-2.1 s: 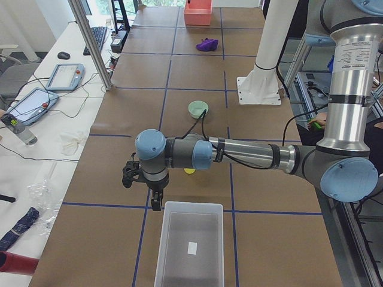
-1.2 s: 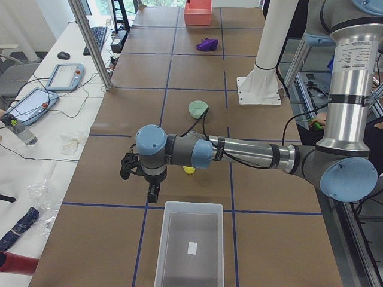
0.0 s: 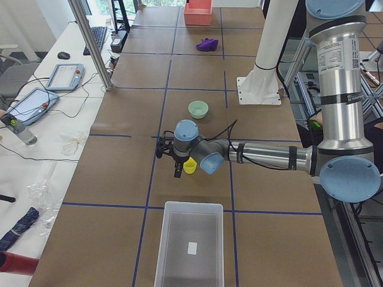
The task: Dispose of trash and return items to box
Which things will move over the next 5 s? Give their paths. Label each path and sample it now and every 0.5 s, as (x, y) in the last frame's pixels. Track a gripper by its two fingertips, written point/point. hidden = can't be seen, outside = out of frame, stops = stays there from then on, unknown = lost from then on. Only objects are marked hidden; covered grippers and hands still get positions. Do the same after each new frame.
yellow cup: (190, 166) (190, 166) (190, 165) (189, 160) (188, 155) (187, 151) (176, 154) (165, 157) (156, 161) (153, 168) (152, 177)
robot's left gripper: (176, 175)/(180, 158) (185, 175)/(188, 159) (187, 177)/(190, 163) (187, 173)/(188, 168) (188, 165)/(188, 165) (185, 155)/(185, 155) (167, 156)/(167, 156) (154, 161)/(154, 161) (151, 166)/(151, 165) (147, 170)/(148, 169) (144, 184)/(145, 183)
robot's right gripper: (189, 4)/(189, 0) (188, 5)/(189, 1) (188, 5)/(189, 1) (188, 4)/(189, 1) (186, 4)/(187, 1) (187, 10)/(188, 7) (191, 22)/(193, 19) (201, 34)/(202, 29) (209, 45)/(209, 39) (212, 48)/(212, 42) (213, 46)/(213, 43)

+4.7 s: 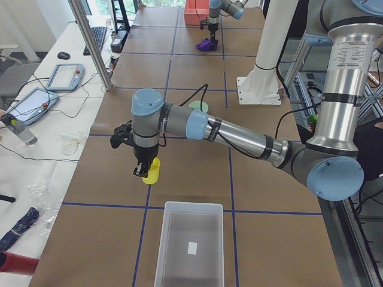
yellow cup: (151, 170) (153, 180) (156, 192) (176, 214) (188, 222) (193, 224) stops
purple cloth: (208, 45) (207, 43) (206, 40) (202, 29) (198, 18) (196, 11) (195, 6) (194, 3) (195, 2) hidden hidden
robot's left gripper: (146, 174)/(146, 174) (145, 189)/(145, 188) (155, 204)/(156, 204) (178, 225)/(178, 225) (187, 232)/(187, 231) (191, 227)/(191, 226) (190, 228)/(192, 224) (183, 225)/(192, 207) (174, 212)/(184, 193) (163, 185)/(171, 167) (168, 159)/(174, 142)
robot's right gripper: (213, 48)/(212, 42) (212, 45)/(212, 43) (209, 36)/(209, 35) (205, 23)/(205, 23) (202, 13)/(202, 12) (200, 2)/(200, 2) outside outside outside outside outside

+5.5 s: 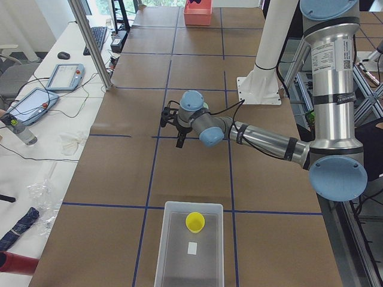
light green bowl: (198, 109) hidden hidden (198, 109) (198, 109) (198, 107) (190, 104) (183, 101) (172, 115) (165, 154) (166, 204)
purple cloth: (195, 1) (199, 10) stops
robot's left gripper: (181, 142)/(185, 126) (189, 127)/(191, 111) (194, 122)/(194, 108) (197, 121)/(196, 109) (199, 122)/(198, 114) (199, 116)/(199, 115) (195, 107)/(195, 106) (184, 107)/(184, 106) (174, 122)/(174, 122) (154, 157)/(154, 157) (149, 212)/(150, 212)
robot's right gripper: outside outside outside (194, 1)/outside (194, 1)/outside (194, 2)/outside (195, 6)/(195, 1) (193, 8)/(194, 4) stops

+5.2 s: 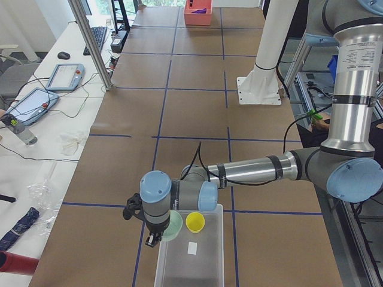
light green bowl: (167, 226) (176, 245) (184, 264) (188, 273) stops
robot's left gripper: (158, 235)/(158, 235) (180, 259)/(180, 259) (183, 272)/(184, 270) (171, 276)/(182, 257) (149, 234)/(159, 211) (146, 208)/(155, 186) (155, 199)/(162, 179) (157, 200)/(163, 179) (158, 202)/(164, 181) stops

